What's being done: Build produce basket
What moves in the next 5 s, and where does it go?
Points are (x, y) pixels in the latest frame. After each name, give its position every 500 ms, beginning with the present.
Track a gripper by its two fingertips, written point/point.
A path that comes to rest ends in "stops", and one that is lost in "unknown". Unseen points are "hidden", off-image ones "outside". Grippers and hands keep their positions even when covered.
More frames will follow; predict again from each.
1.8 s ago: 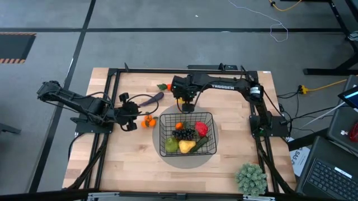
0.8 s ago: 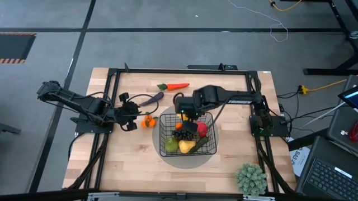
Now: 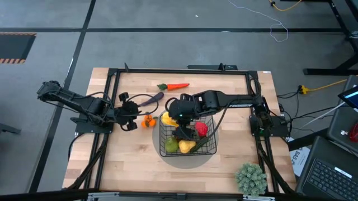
yellow starfruit: (170, 119) (170, 114) (170, 114) (170, 114) (170, 114) (170, 117) (170, 122) (170, 127) stops
robot's left gripper: (141, 107)/(142, 110) (141, 107)/(142, 111) (141, 107)/(142, 111) (141, 107)/(142, 111) (141, 107)/(142, 111) (141, 107)/(142, 111) (141, 107)/(142, 111) (141, 107)/(142, 111) (140, 118)/(140, 121) (141, 131)/(141, 134) (155, 115)/(156, 117)
robot's right gripper: (175, 120)/(176, 118) (175, 115)/(175, 113) (175, 115)/(175, 113) (175, 115)/(175, 113) (175, 115)/(176, 113) (176, 117)/(176, 113) (175, 117)/(176, 113) (175, 117)/(176, 113) (177, 117)/(177, 113) (181, 117)/(182, 113) (181, 118)/(182, 114)

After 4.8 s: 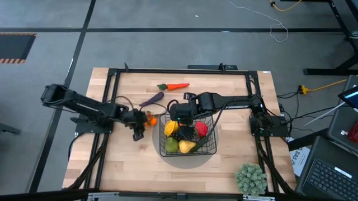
orange tangerine cluster: (149, 120) (157, 111) (163, 104) (163, 104) (163, 104) (163, 104) (166, 103) (169, 103) (170, 102) stops
robot's left gripper: (144, 127)/(145, 130) (150, 113)/(151, 115) (138, 106)/(139, 107) (136, 103)/(137, 105) stops
robot's right gripper: (181, 118)/(182, 114) (182, 118)/(183, 114) (183, 93)/(185, 89) (179, 82)/(181, 79) (167, 98)/(168, 95) (160, 103)/(161, 101) (160, 102)/(161, 100) (165, 102)/(166, 100) (171, 102)/(172, 100) (171, 96)/(173, 94) (170, 98)/(172, 96)

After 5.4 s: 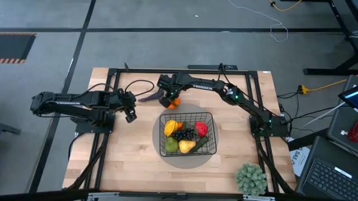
orange tangerine cluster: (173, 102) (173, 100) (184, 100) (195, 99) (199, 111) (200, 129) (200, 135) (201, 137) (203, 144) stops
robot's right gripper: (170, 99)/(171, 98) (168, 97)/(168, 97) (177, 88)/(177, 88) (193, 91)/(193, 91) (192, 113)/(192, 113) (194, 127)/(194, 127) (194, 127)/(194, 127) (194, 131)/(195, 128) (195, 135)/(196, 131) (183, 102)/(185, 99) (186, 71)/(189, 69)

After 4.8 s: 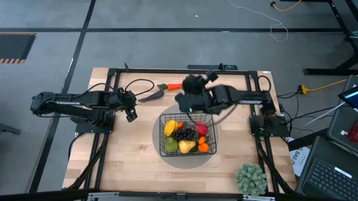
purple eggplant: (152, 97) (152, 97) (152, 97) (152, 97) (154, 94) (155, 92) (156, 90) (159, 88) (160, 87) stops
robot's right gripper: (187, 77)/(190, 75) (177, 79)/(180, 77) (151, 98)/(152, 96) (151, 99)/(152, 96) (150, 101)/(152, 95) (155, 101)/(157, 95) (161, 106)/(163, 101) (150, 99)/(153, 94) (158, 95)/(162, 91) (158, 91)/(162, 86) (160, 91)/(165, 87)

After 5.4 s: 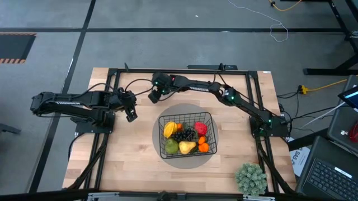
purple eggplant: hidden hidden hidden hidden hidden hidden (173, 93) (177, 118) (178, 134) (175, 137) (174, 138)
robot's right gripper: (154, 94)/(158, 90) (163, 87)/(168, 84) (162, 94)/(167, 90) (162, 93)/(167, 89) (164, 94)/(166, 92) (166, 89)/(168, 87) (182, 97)/(184, 94) (188, 123)/(189, 120) (195, 149)/(195, 145) (190, 150)/(190, 145) (189, 151)/(190, 145)

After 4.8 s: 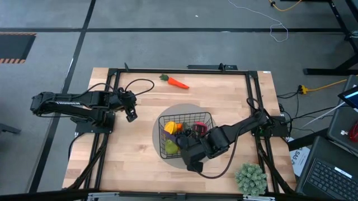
robot's right gripper: (188, 151)/(189, 145) (190, 151)/(191, 145) (188, 148)/(190, 143) (189, 146)/(191, 141) (189, 147)/(190, 142) (189, 147)/(190, 142) (187, 145)/(189, 139) (187, 148)/(190, 140) (179, 153)/(182, 144) (176, 138)/(178, 129) (179, 113)/(183, 105)

